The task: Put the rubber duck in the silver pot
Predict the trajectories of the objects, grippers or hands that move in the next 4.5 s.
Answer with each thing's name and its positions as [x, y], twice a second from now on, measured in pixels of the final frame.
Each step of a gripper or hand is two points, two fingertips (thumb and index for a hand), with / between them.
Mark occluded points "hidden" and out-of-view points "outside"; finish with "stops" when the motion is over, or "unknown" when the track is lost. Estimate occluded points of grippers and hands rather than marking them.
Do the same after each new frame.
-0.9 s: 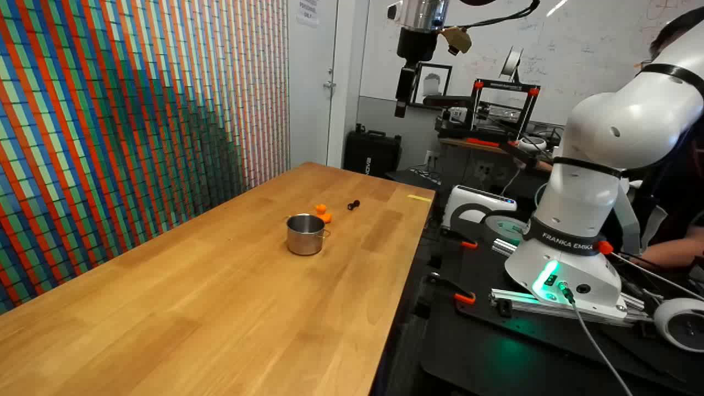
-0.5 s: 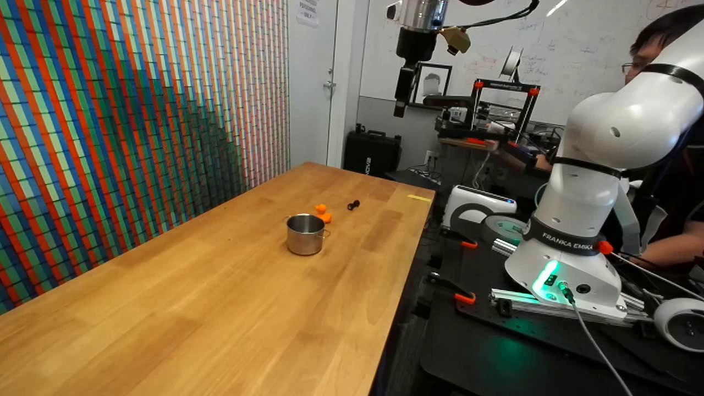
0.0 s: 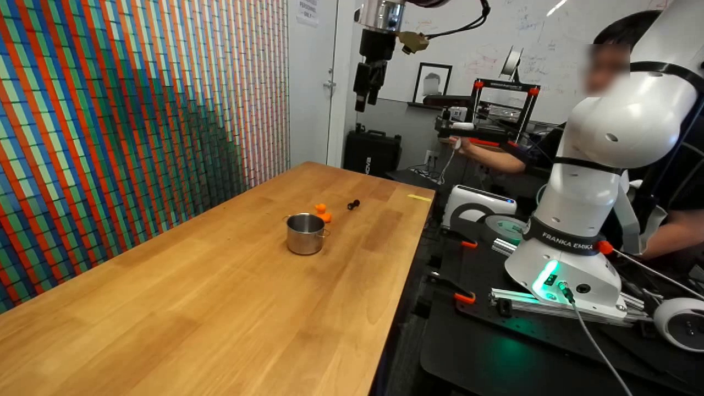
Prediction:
orange rubber duck: [322, 215] [322, 215] [322, 215] [322, 215] [323, 215] [317, 201] [308, 182] [304, 202] [301, 229] hidden
white VR controller: [453, 137] [442, 164] [436, 181] [434, 189] [435, 189] [444, 178] [456, 162] [452, 158] [446, 155] [464, 129]
black robot gripper: [359, 111]/[372, 105] [333, 152]/[347, 145] [326, 193]/[341, 182] [317, 212]/[332, 200] [318, 220]/[328, 211] [312, 208]/[320, 202] [302, 190]/[311, 184] [298, 194]/[312, 188] [295, 201]/[314, 196] [288, 173]/[311, 168]
operator's hand: [452, 137]/[442, 141] [441, 159]/[432, 164] [435, 177]/[427, 182] [435, 188]/[428, 193] [436, 189]/[430, 194] [444, 176]/[436, 182] [455, 159]/[444, 165] [449, 153]/[440, 161] [441, 150]/[434, 160] [462, 126]/[453, 133]

